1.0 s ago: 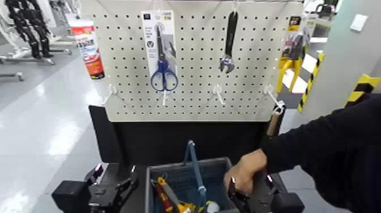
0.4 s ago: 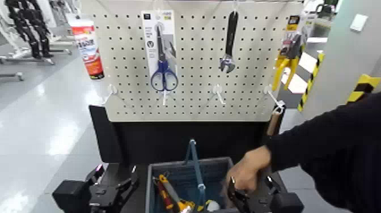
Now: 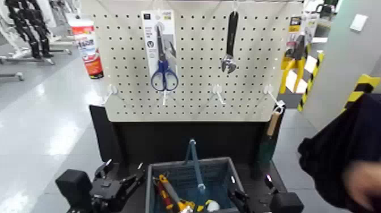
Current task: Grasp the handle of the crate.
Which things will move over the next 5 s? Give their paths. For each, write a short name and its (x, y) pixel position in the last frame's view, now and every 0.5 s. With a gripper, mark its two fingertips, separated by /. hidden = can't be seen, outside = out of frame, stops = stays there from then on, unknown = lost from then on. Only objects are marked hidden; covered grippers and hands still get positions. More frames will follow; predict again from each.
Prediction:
gray crate with blue handle: (194, 186) (194, 186) (194, 186) (194, 186) (194, 186) (194, 186) (198, 183) (202, 181) (203, 181) (200, 184) (197, 188)
left gripper: (110, 161)/(142, 165) (127, 157)/(153, 158) (157, 161)/(169, 156) (168, 162)/(179, 158) (180, 163)/(189, 159) (191, 165)/(199, 161) (193, 166)/(202, 162) (196, 167)/(204, 162) (197, 169)/(205, 165) (196, 174)/(204, 169) (195, 178)/(202, 173)

